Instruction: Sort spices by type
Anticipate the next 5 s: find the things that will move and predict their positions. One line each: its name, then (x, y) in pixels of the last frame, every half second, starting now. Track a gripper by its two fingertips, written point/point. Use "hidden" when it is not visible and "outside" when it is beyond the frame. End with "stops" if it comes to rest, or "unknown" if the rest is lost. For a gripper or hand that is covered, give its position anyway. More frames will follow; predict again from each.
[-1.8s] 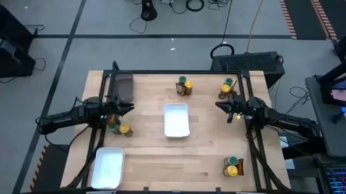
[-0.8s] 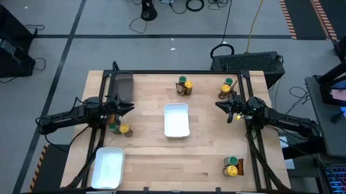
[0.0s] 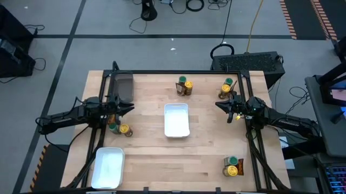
robot's left gripper: (134, 105)/(135, 108) (134, 105)/(135, 108) (134, 105)/(135, 108) (133, 103)/(133, 104) (131, 96)/(130, 96) (134, 92)/(134, 94) (134, 94)/(134, 97) stops
robot's right gripper: (215, 103)/(215, 103) (215, 103)/(215, 103) (215, 103)/(215, 103) (221, 94)/(221, 93) (224, 96)/(224, 96) (217, 91)/(218, 88) (218, 90)/(224, 85) (219, 89)/(227, 86) (219, 86)/(228, 82) (220, 92)/(229, 88) (220, 90)/(229, 87)

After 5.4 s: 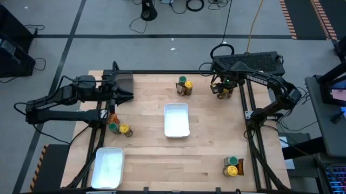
yellow-lidded spice jar: (223, 92) (218, 93) (202, 103) (186, 112) (175, 115) (174, 113) stops
robot's left gripper: (134, 94)/(134, 97) (134, 94)/(134, 97) (134, 94)/(134, 97) (139, 96)/(139, 99) (136, 98)/(136, 101) (136, 99)/(136, 101) (136, 98)/(136, 101) (136, 98)/(136, 100) (136, 98)/(136, 100) (138, 104)/(137, 107) (146, 113)/(145, 116)
robot's right gripper: (221, 91)/(227, 88) (219, 93)/(225, 90) (204, 101)/(209, 97) (185, 113)/(189, 109) (177, 113)/(181, 107) (173, 112)/(176, 106) (172, 112)/(176, 105) (172, 112)/(176, 104) (173, 107)/(178, 100) (176, 111)/(180, 103) (186, 142)/(190, 134)

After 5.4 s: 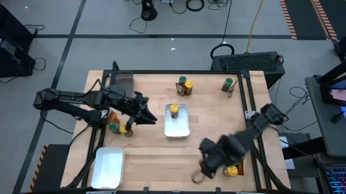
yellow-lidded spice jar: (230, 171) (230, 171) (230, 171) (230, 171) (229, 171) (227, 170) (212, 158) (186, 133) (182, 121) (180, 114) (180, 112)
robot's left gripper: (157, 121)/(156, 124) (163, 139)/(161, 141) (161, 144)/(159, 147) (161, 143)/(159, 146) (161, 143)/(159, 146) (161, 143)/(159, 146) (160, 145)/(158, 149) (150, 137)/(148, 141) (144, 133)/(142, 137) (148, 122)/(147, 126) (149, 116)/(149, 120)
robot's right gripper: (210, 165)/(216, 156) (228, 176)/(237, 169) (228, 174)/(239, 168) (227, 174)/(238, 169) (226, 173)/(236, 168) (228, 176)/(235, 172) (209, 166)/(216, 161) (188, 126)/(194, 121) (182, 115)/(188, 111) (182, 114)/(186, 108) (181, 110)/(184, 104)

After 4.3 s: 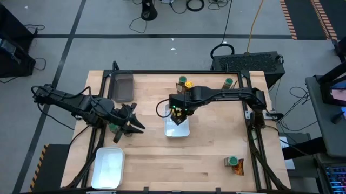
robot's left gripper: (145, 128)/(144, 132) (149, 118)/(148, 121) (150, 114)/(149, 118) (150, 114)/(149, 118) (150, 114)/(149, 118) (149, 116)/(149, 119) (137, 127)/(137, 130) (124, 131)/(123, 134) (126, 125)/(124, 134) stops
robot's right gripper: (181, 116)/(186, 111) (182, 110)/(186, 104) (182, 110)/(184, 103) (181, 112)/(183, 105) (180, 113)/(183, 104) (180, 114)/(183, 105) (174, 114)/(176, 104) stops

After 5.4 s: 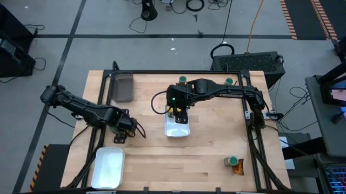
yellow-lidded spice jar: (128, 130) (128, 130) (129, 131) (140, 128) (150, 126) (152, 126) (154, 128) (156, 131) stops
robot's left gripper: (127, 124)/(126, 136) (127, 126)/(126, 134) (129, 126)/(128, 135) (142, 118)/(140, 127) (159, 117)/(156, 126) (152, 118)/(149, 127) (154, 124)/(153, 132) (154, 125)/(152, 135) (151, 124)/(149, 134) (139, 111)/(139, 122) (121, 95)/(123, 106)
robot's right gripper: (175, 114)/(176, 103) (176, 114)/(177, 104) (178, 114)/(180, 104) (186, 104)/(188, 93) (198, 102)/(202, 91) (195, 118)/(199, 109) (179, 131)/(182, 121) (176, 133)/(178, 124) (175, 133)/(178, 123) (169, 126)/(171, 117) (155, 132)/(156, 121)

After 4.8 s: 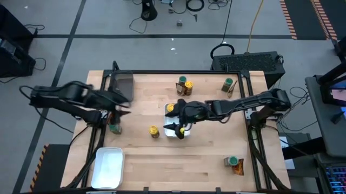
yellow-lidded spice jar: (154, 131) (154, 131) (154, 131) (154, 131) (155, 131) (155, 131) (159, 122) (170, 125) stops
robot's left gripper: (129, 101)/(130, 112) (116, 91)/(117, 102) (119, 92)/(121, 103) (125, 98)/(126, 109) stops
robot's right gripper: (163, 127)/(165, 117) (150, 133)/(151, 122) (149, 135)/(149, 125) (151, 134)/(151, 124) (152, 135)/(152, 125) (152, 134)/(152, 126) (154, 125)/(155, 118) (170, 120)/(171, 112) (170, 122)/(172, 115) (169, 122)/(172, 115) (169, 121)/(172, 112)

